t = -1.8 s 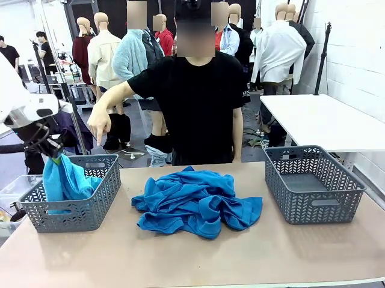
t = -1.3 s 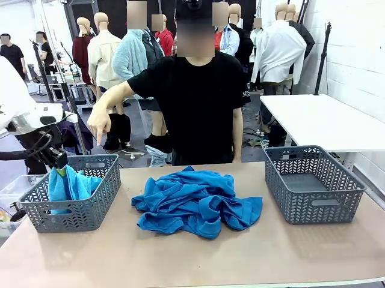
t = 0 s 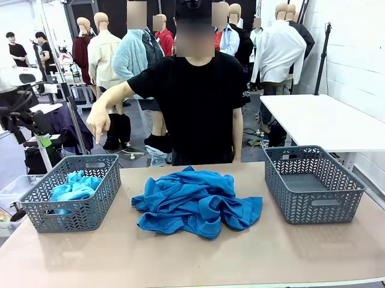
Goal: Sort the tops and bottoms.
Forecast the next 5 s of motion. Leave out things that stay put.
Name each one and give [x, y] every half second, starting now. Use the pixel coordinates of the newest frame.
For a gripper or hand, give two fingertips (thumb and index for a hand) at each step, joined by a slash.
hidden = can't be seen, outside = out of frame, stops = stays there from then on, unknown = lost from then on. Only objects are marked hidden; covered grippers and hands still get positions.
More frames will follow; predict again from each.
hand on the left: [94, 134]/[97, 144] [95, 134]/[97, 144] [108, 137]/[113, 140] [162, 172]/[165, 178] [167, 172]/[169, 179] [172, 172]/[172, 179] stops
hand on the right: [233, 169]/[236, 176] [233, 169]/[236, 176] [234, 169]/[236, 176] [234, 169]/[236, 176] [236, 170]/[238, 177] [239, 170]/[242, 177] [241, 169]/[244, 176] [240, 169]/[243, 176] outside [239, 170]/[242, 177] [239, 170]/[242, 177]
robot's left gripper: [46, 148]/[24, 145] [49, 157]/[28, 154] [49, 156]/[27, 153] [7, 137]/outside outside stops
robot's right gripper: outside outside outside [374, 116]/[343, 116] [275, 79]/[250, 86] [245, 116]/[225, 125] [246, 102]/[224, 111] [231, 127]/[211, 135] [218, 162]/[200, 168] [218, 169]/[200, 174] [213, 172]/[195, 177]

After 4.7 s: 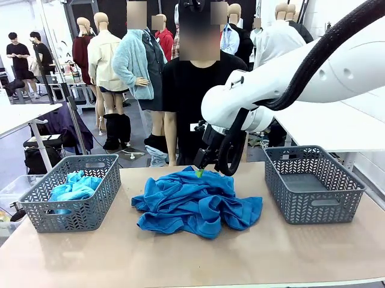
blue button-up shirt: [187, 188] [187, 188] [187, 188] [187, 187] [188, 183] [191, 163] [194, 135] [197, 106] [196, 88] [194, 81] [194, 82]
hand on the left: [173, 173]/[172, 181] [174, 173]/[173, 181] [174, 173]/[173, 181] [174, 173]/[173, 181] [174, 173]/[173, 181] [174, 173]/[173, 181] outside outside outside outside [116, 120]/[111, 123]
robot's right gripper: [216, 171]/[198, 176] [213, 174]/[196, 179] [211, 177]/[199, 181] [206, 179]/[203, 181] [204, 174]/[203, 175] [205, 124]/[204, 124] [199, 69]/[197, 70] [200, 22]/[198, 24] outside outside outside

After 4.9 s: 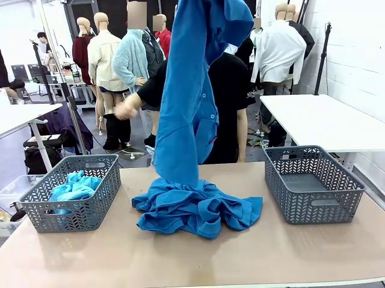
blue button-up shirt: [195, 82] [192, 81] [193, 81] [194, 81] [193, 81] [185, 80] [151, 88] [104, 102] [86, 106] [86, 104] [80, 104]
hand on the left: [122, 116]/[115, 118] [92, 133]/[92, 141] [79, 140]/[81, 151] [77, 142]/[80, 153] [80, 141]/[83, 152] [82, 140]/[85, 151] outside outside outside outside outside
robot's right gripper: outside outside outside outside outside outside outside [83, 16]/[81, 18] [74, 12]/[72, 13] [74, 13]/[72, 14] [66, 25]/[64, 26]

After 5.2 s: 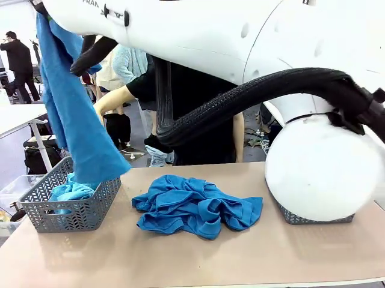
blue button-up shirt: [78, 104] [46, 121] [60, 143] [72, 156] [72, 155] [74, 161] [77, 175] [80, 180] [82, 180] stops
robot's right gripper: [55, 17]/[52, 17] [43, 30]/[40, 30] [67, 67]/[65, 68] [85, 98]/[83, 98] [82, 90]/[80, 90] [81, 107]/[79, 107] [82, 147]/[80, 148] [79, 163]/[76, 164] [89, 164]/[78, 169] [85, 159]/[65, 167] [84, 149]/[64, 156]

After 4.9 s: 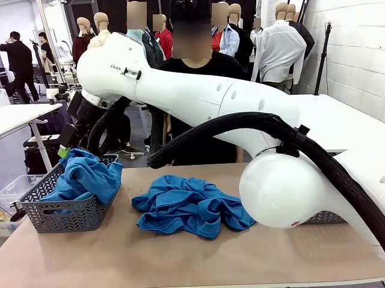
robot's right gripper: [84, 146]/[64, 153] [84, 154]/[64, 162] [85, 153]/[65, 160] [138, 101]/[115, 108] [170, 96]/[144, 102] [176, 93]/[151, 100] [281, 79]/[251, 87] [353, 143]/[317, 135] [340, 128]/[304, 125] outside/[375, 121] outside/[373, 122]

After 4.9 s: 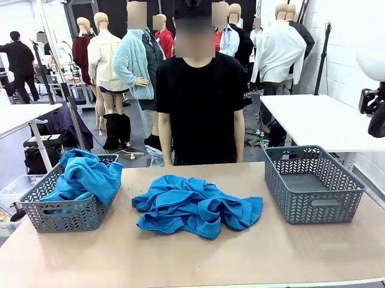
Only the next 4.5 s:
robot's left gripper: outside outside [63, 137]/[41, 133] [62, 137]/[41, 134] [62, 137]/[41, 134] [100, 146]/[85, 138] [142, 159]/[131, 149] [144, 160]/[133, 150] [161, 175]/[150, 167] [169, 183]/[159, 174]

